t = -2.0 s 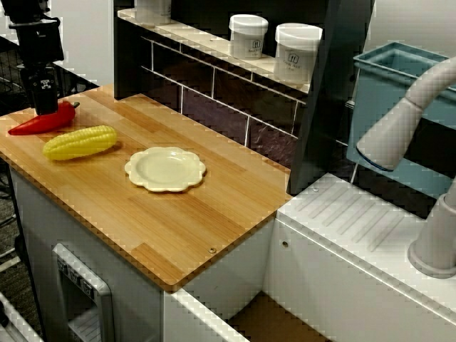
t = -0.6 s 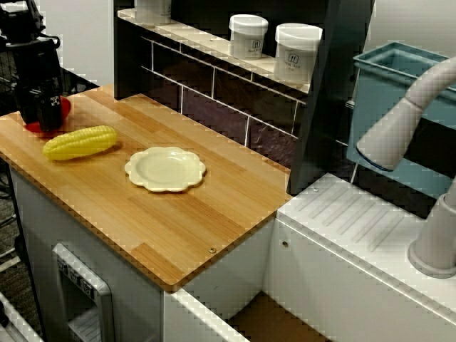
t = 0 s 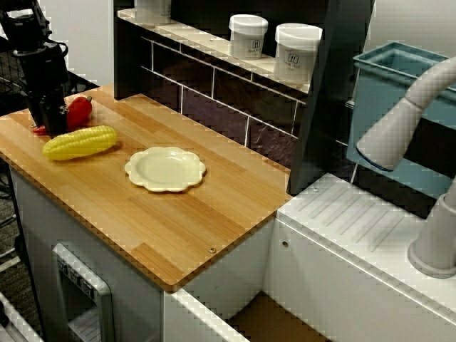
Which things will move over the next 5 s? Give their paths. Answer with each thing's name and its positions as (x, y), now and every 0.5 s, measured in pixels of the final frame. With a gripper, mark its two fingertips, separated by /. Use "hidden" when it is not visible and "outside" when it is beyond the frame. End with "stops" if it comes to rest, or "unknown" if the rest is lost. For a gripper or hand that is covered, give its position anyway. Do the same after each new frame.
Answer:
red chili pepper: (68, 117) (65, 112) (59, 86) (67, 72) (103, 104) (145, 145) (173, 161) (180, 143) (180, 146) (180, 158) (178, 158)
black robot gripper: (58, 135)/(44, 126) (53, 129)/(41, 121) (42, 101)/(32, 95) (44, 90)/(34, 85) (80, 124)/(71, 117) (123, 167)/(114, 157) (153, 182)/(143, 171) (160, 163)/(150, 152) (161, 165)/(151, 155) (157, 165)/(142, 153) (138, 148)/(123, 136)

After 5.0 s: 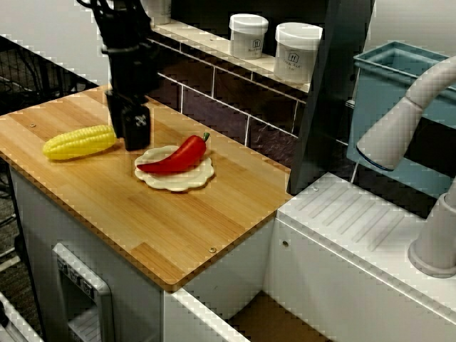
yellow corn cob: (81, 143) (81, 143) (81, 143) (81, 143) (81, 143) (82, 141) (84, 140) (85, 137) (81, 130) (78, 119) (93, 118)
black robot gripper: (138, 148)/(123, 136) (97, 133)/(85, 121) (67, 132)/(57, 119) (72, 140)/(55, 129) (78, 135)/(58, 126) (79, 143)/(60, 132) (81, 151)/(62, 138) (81, 155)/(63, 140) (74, 146)/(58, 130) (69, 136)/(58, 119) (80, 135)/(71, 118)

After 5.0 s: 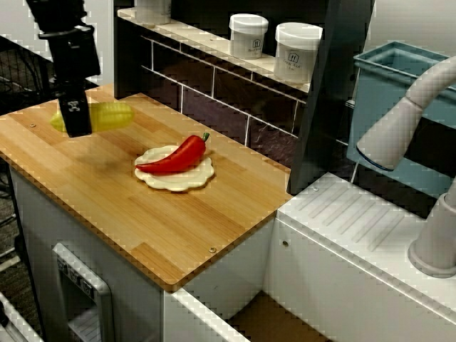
yellow corn cob: (93, 118) (121, 128) (136, 137) (137, 142) (128, 148) (120, 147) stops
black robot gripper: (80, 135)/(71, 118) (109, 145)/(104, 128) (127, 154)/(118, 137) (133, 159)/(118, 142) (125, 161)/(107, 146) (104, 154)/(86, 144) (100, 144)/(94, 135) (102, 134)/(111, 124) (104, 125)/(127, 114) (96, 131)/(125, 124) (88, 138)/(124, 134)

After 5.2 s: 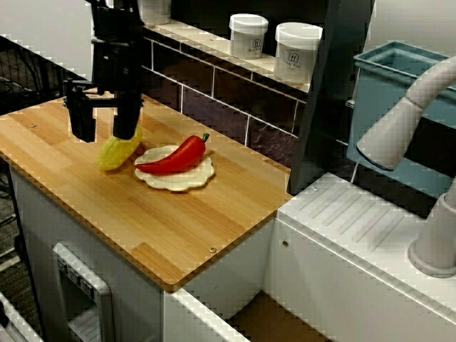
yellow corn cob: (120, 147) (120, 147) (120, 147) (120, 147) (131, 149) (131, 148) (122, 134) (104, 106) (100, 101) (97, 107) (104, 123)
black robot gripper: (85, 140)/(123, 138) (85, 131)/(107, 124) (95, 131)/(87, 122) (125, 133)/(102, 125) (145, 151)/(119, 143) (136, 158)/(111, 148) (121, 148)/(98, 139) (101, 118)/(80, 112) (95, 115)/(76, 108) (92, 121)/(74, 112) (91, 119)/(73, 112)

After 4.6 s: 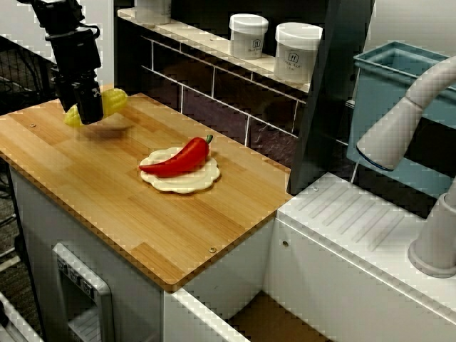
red chili pepper: (182, 160) (182, 160) (182, 160) (182, 160) (182, 160) (182, 160) (182, 160) (182, 160) (174, 155) (156, 141) (138, 128)
yellow corn cob: (96, 108) (106, 126) (113, 138) (101, 133) stops
cream scalloped plate: (180, 170) (180, 170) (180, 170) (180, 170) (180, 170) (180, 170) (180, 170) (180, 170) (177, 171) (171, 172) (165, 172)
black robot gripper: (92, 122)/(73, 113) (91, 118)/(72, 112) (88, 110)/(70, 106) (86, 102)/(72, 100) (108, 120)/(93, 114) (130, 139)/(113, 127) (154, 152)/(135, 138) (178, 163)/(157, 149) (185, 165)/(164, 151) (163, 153)/(145, 140) (142, 142)/(126, 128)

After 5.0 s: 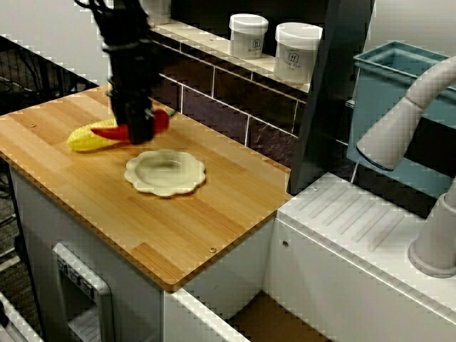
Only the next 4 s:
red chili pepper: (138, 128) (91, 94) (61, 91) (65, 105) (70, 118) (71, 119) stops
black robot gripper: (142, 142)/(126, 128) (95, 108)/(80, 96) (66, 105)/(51, 93) (68, 118)/(52, 106) (71, 132)/(53, 118) (78, 126)/(61, 114) (85, 121)/(68, 110) (92, 116)/(76, 106) (102, 128)/(85, 116)

